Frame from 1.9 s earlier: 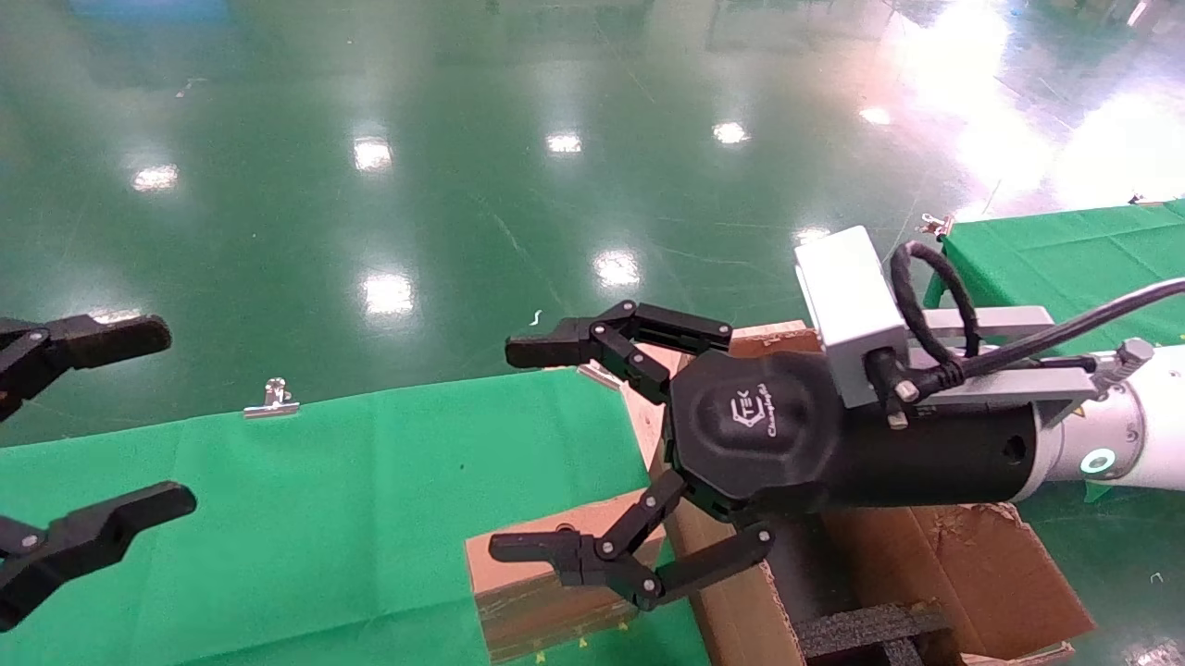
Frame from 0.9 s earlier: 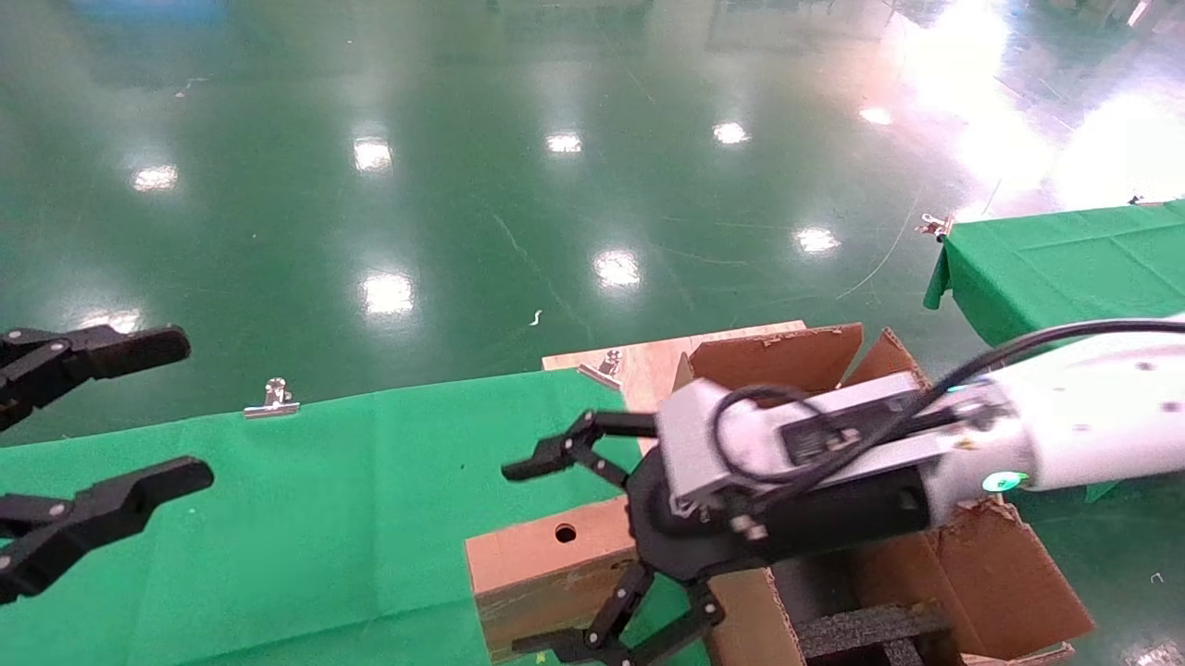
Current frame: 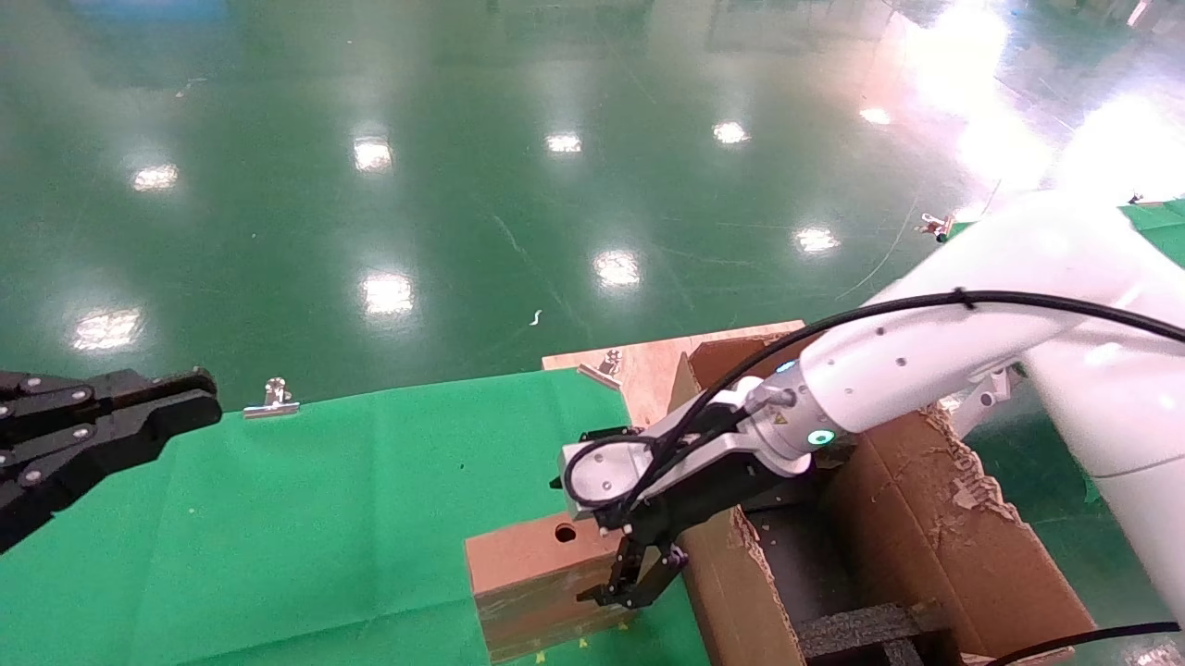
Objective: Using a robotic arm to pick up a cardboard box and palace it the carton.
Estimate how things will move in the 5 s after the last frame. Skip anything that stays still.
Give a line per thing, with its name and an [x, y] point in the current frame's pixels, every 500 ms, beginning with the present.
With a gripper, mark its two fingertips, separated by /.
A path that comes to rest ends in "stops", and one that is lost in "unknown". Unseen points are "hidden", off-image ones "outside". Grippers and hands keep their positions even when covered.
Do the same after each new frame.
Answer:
small cardboard box: [565, 573] [565, 573] [564, 573] [560, 559] [557, 499] [565, 325] [656, 291] [851, 331] [944, 415] [935, 411] [938, 451]
robot's left gripper: [56, 440]/[51, 413] [55, 431]/[54, 421] [55, 447]/[47, 406] [41, 487]/[24, 380] [18, 520]/outside [12, 528]/outside stops
robot's right gripper: [583, 587]/[562, 498] [594, 587]/[568, 502] [589, 584]/[566, 507] [579, 569]/[566, 522] [562, 481]/[558, 458] [583, 303]/[582, 282] [684, 256]/[684, 237] [892, 306]/[895, 290] [967, 380]/[971, 366] [963, 375]/[968, 363] [966, 409]/[976, 402]

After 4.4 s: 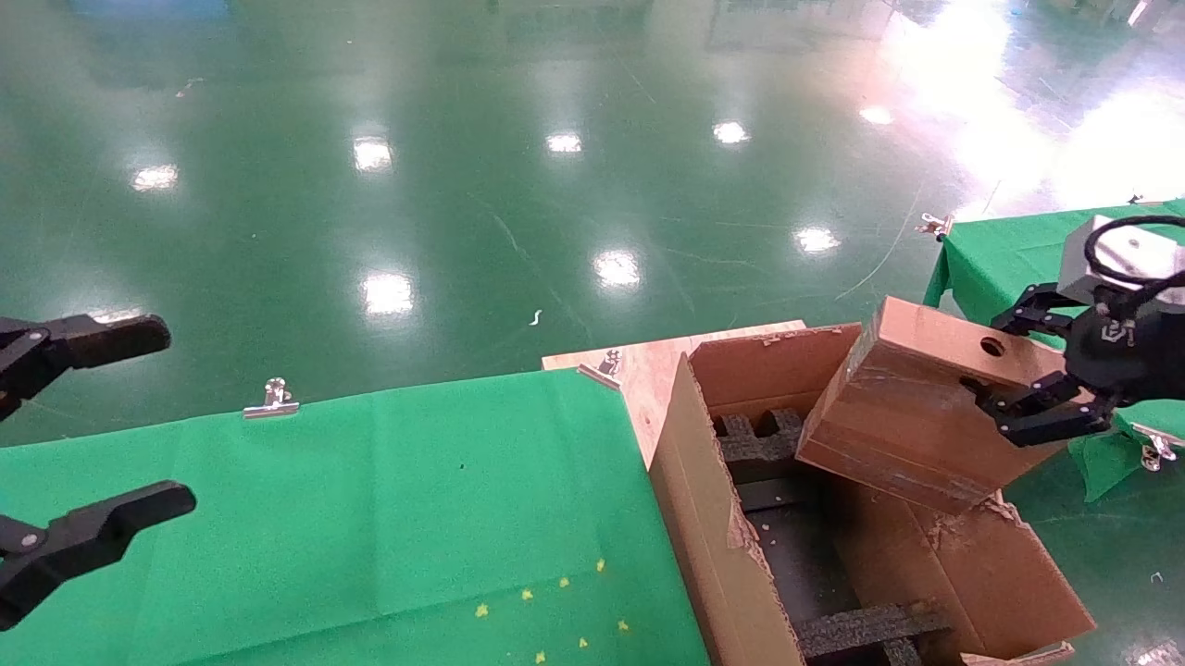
small cardboard box: [935, 403] [937, 443] [940, 478] [943, 485] [934, 478] [920, 481] [905, 501] [897, 511] [889, 521] [882, 533] [876, 534]
robot's right gripper: [963, 375]/[967, 362] [969, 400]/[978, 392] [950, 445]/[960, 441] [952, 450]/[962, 446] [942, 435]/[952, 432] [930, 448]/[940, 445] [916, 471]/[926, 468] [905, 479]/[914, 476] [886, 506]/[896, 503] [873, 523]/[881, 520] [864, 526]/[873, 523]

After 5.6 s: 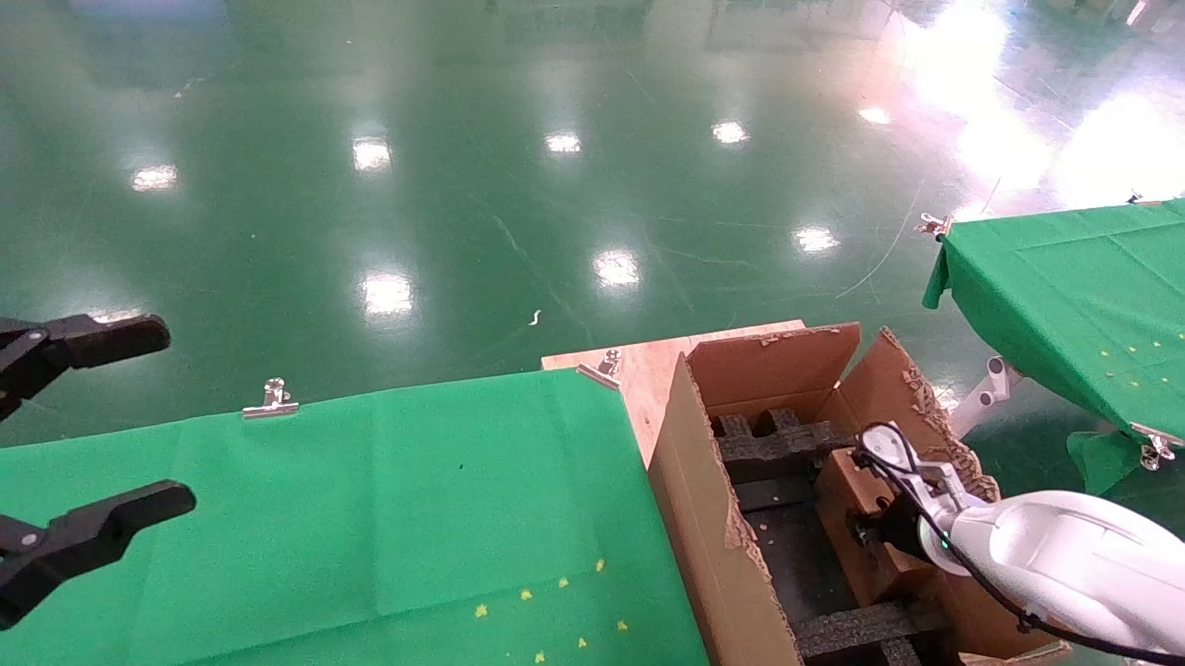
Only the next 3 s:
small cardboard box: [876, 531] [863, 557] stops
robot's right gripper: [862, 509]/[884, 501] [843, 460]/[888, 444] [788, 329]/[848, 310] [775, 295]/[838, 277] [756, 338]/[816, 318] [689, 410]/[740, 380] [599, 466]/[639, 413]

